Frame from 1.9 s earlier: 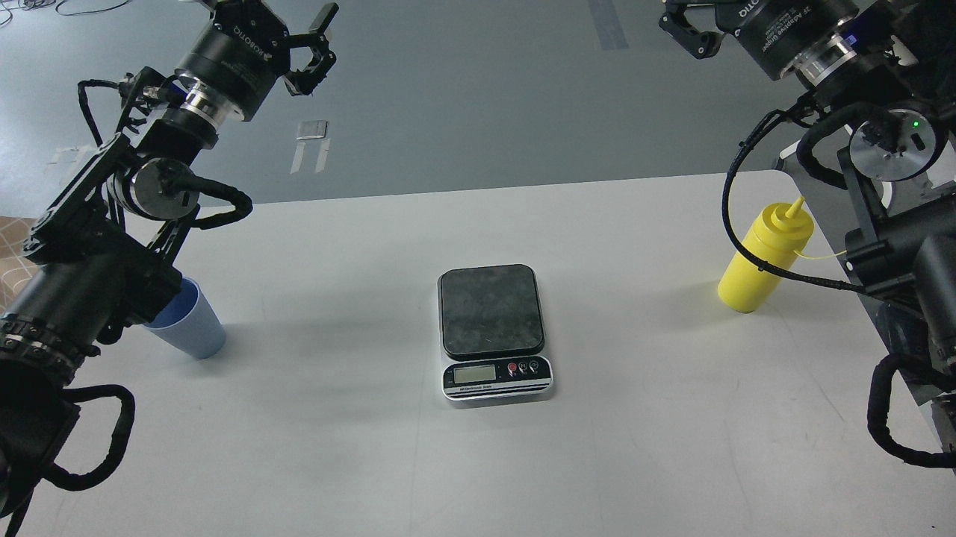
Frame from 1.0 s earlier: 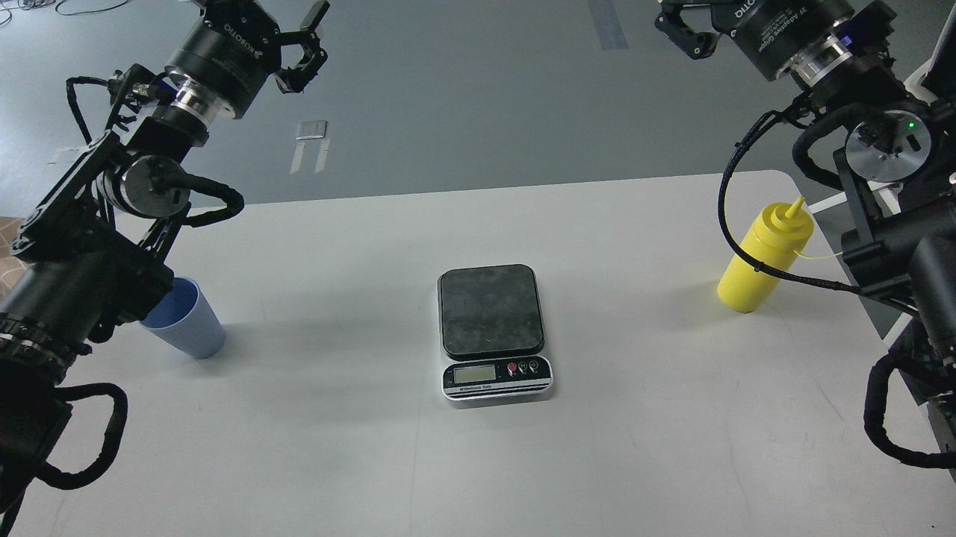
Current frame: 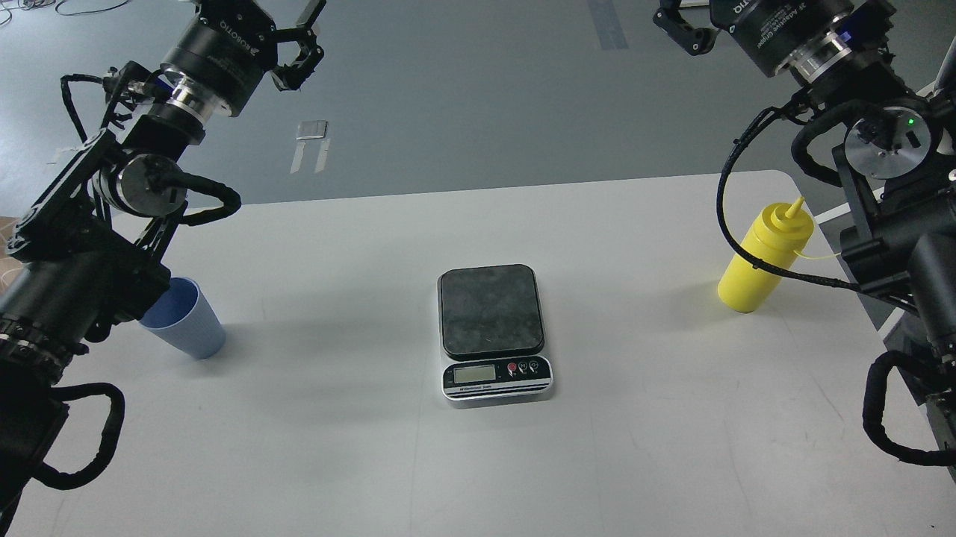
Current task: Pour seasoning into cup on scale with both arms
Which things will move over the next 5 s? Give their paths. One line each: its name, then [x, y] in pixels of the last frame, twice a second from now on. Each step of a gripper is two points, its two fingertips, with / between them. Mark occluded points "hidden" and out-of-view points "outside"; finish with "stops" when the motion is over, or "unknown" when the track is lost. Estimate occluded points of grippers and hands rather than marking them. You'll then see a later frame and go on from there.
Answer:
blue ribbed cup: [182, 318] [182, 318] [182, 318] [182, 318] [182, 318] [182, 318] [182, 318] [182, 318] [182, 318] [185, 318] [200, 256]
left gripper: [251, 0]/[323, 0] [253, 0]/[324, 1] [255, 0]/[325, 1] [253, 0]/[324, 0] [331, 1]/[343, 58] [303, 127]/[309, 144] [189, 200]/[197, 209] [147, 260]/[144, 276] [158, 287]/[151, 304] [170, 295]/[163, 309] [176, 235]/[168, 247]

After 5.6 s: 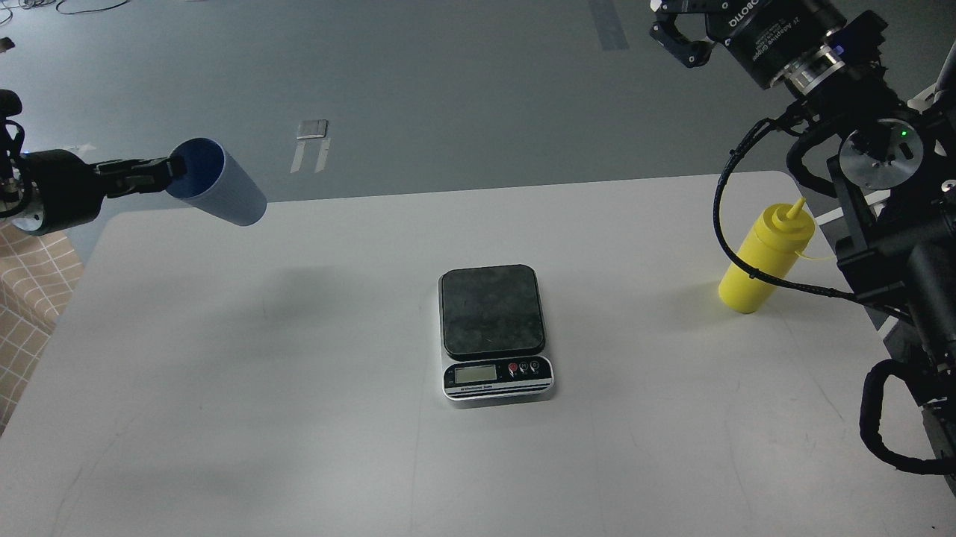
blue ribbed cup: [218, 182] [325, 176] [427, 201] [477, 232] [480, 258] [476, 267] [475, 271] [475, 267] stops
left gripper: [184, 164]/[175, 175] [292, 155]/[283, 166] [398, 176]/[388, 187] [451, 206]/[440, 215] [461, 233]/[450, 243] [461, 240]/[451, 251] [464, 242]/[454, 253] [472, 236]/[463, 247] [481, 230]/[472, 242] [399, 129]/[412, 145] [242, 24]/[315, 60]
right gripper: [642, 0]/[714, 0] [649, 0]/[721, 0] [657, 0]/[730, 0] stops

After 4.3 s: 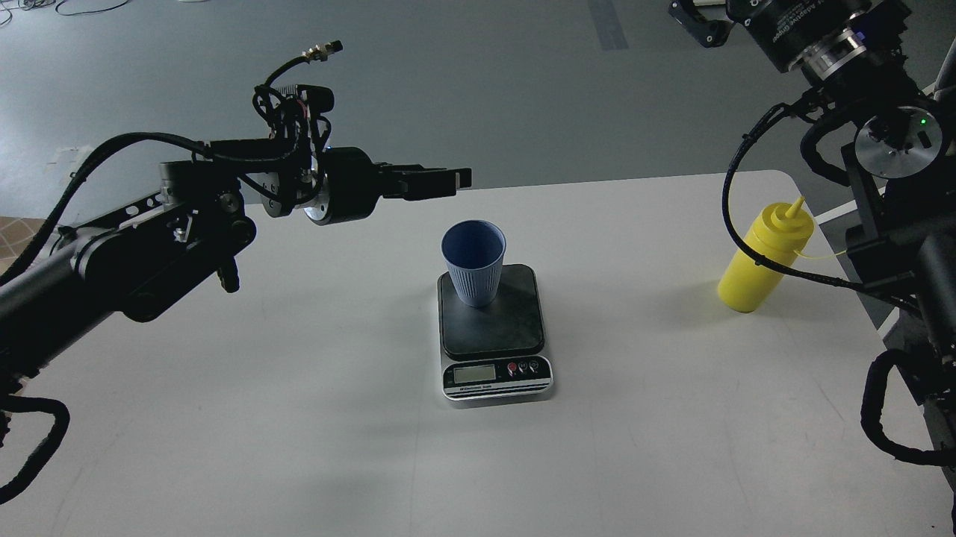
left gripper: [469, 176]/[456, 183] [312, 71]/[358, 98] [204, 0]/[291, 42] [205, 0]/[291, 46] [212, 0]/[294, 51] [223, 0]/[297, 57] [227, 0]/[299, 59] stops
right gripper: [660, 0]/[733, 0] [662, 0]/[735, 0] [663, 0]/[736, 0] outside outside [905, 289]/[954, 270] [853, 291]/[912, 270] [801, 292]/[870, 270] [759, 283]/[834, 262] [738, 261]/[814, 246] [730, 252]/[800, 245]

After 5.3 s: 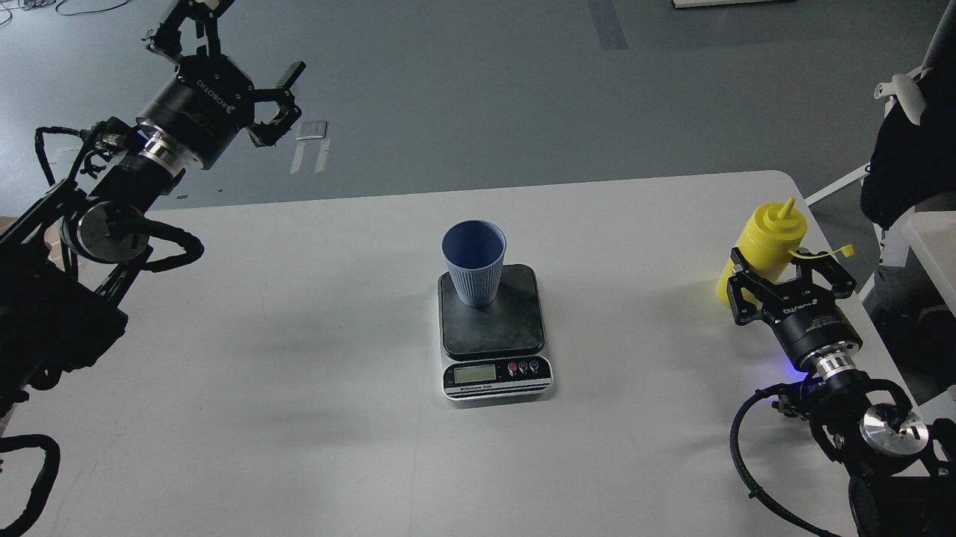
yellow squeeze bottle: [762, 257] [779, 207] [730, 112] [642, 77] [559, 83] [504, 110] [485, 131] [479, 137] [480, 139] [486, 133] [518, 102]
right gripper: [735, 251]/[796, 248] [752, 209]/[816, 203] [727, 140]/[732, 91] [627, 99]/[620, 75] [536, 101]/[530, 90] [482, 131]/[476, 129] [464, 148]/[458, 160] [460, 152]/[454, 168] [460, 153]/[454, 170] [464, 147]/[456, 162] [502, 123]/[492, 115]

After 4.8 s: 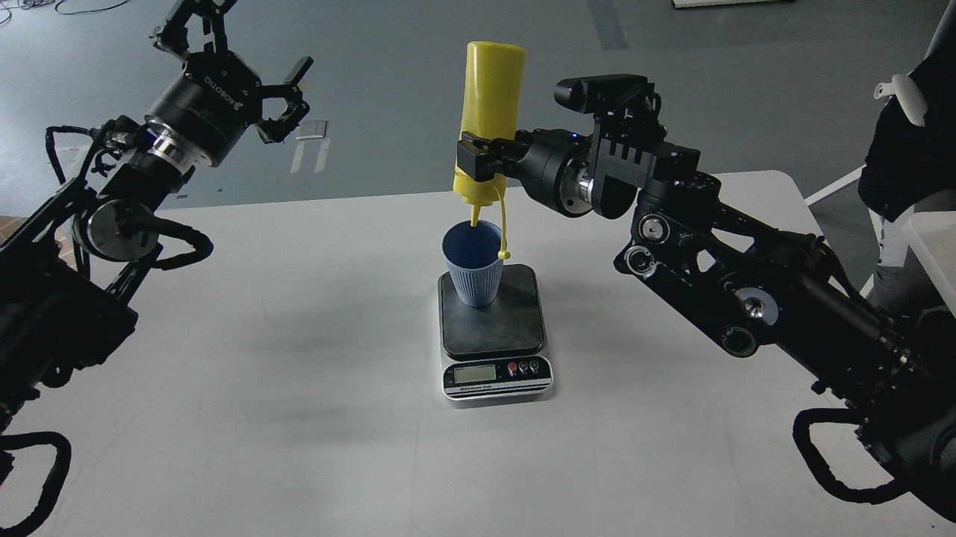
yellow squeeze bottle: [488, 125] [565, 64] [669, 101] [767, 165] [772, 224] [773, 259] [772, 277] [770, 296] stops
right gripper: [466, 140]/[457, 154] [560, 94]/[549, 51] [653, 118]/[682, 90] [737, 165]/[805, 164] [746, 217]/[813, 220] [749, 249]/[816, 254] [748, 268]/[816, 271] [746, 285]/[817, 285] [749, 305]/[829, 287] [756, 322]/[841, 301] [777, 320]/[866, 299]

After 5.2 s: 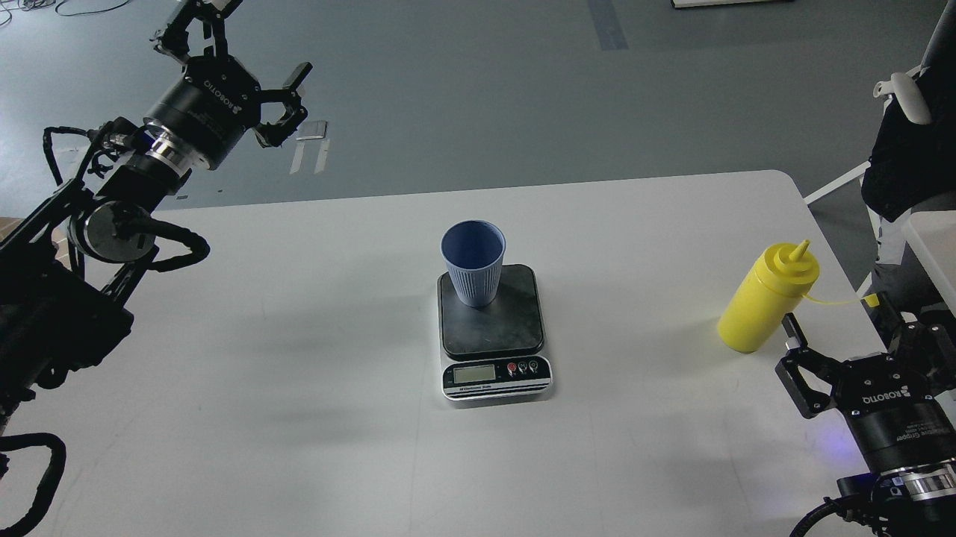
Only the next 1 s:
right gripper: [787, 316]/[877, 295] [810, 275]/[913, 248] [836, 191]/[947, 164]

